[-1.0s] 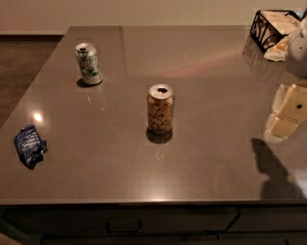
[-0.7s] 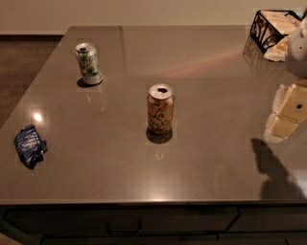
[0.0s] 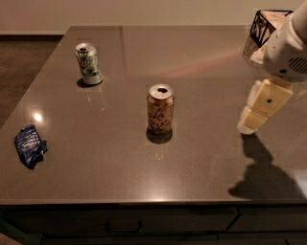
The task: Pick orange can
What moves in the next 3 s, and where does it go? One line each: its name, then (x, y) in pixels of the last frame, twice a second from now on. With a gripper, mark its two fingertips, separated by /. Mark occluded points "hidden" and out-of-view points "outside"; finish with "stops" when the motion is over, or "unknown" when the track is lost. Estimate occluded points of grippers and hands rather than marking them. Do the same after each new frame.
orange LaCroix can: (160, 109) (160, 109) (160, 109) (160, 109) (159, 108) (157, 103) (158, 93)
robot gripper: (245, 129)/(253, 58) (219, 127)/(228, 63) (193, 125)/(203, 69) (171, 123)/(179, 74) (158, 122)/(159, 79) (151, 109)/(151, 84) (152, 97)/(152, 74)

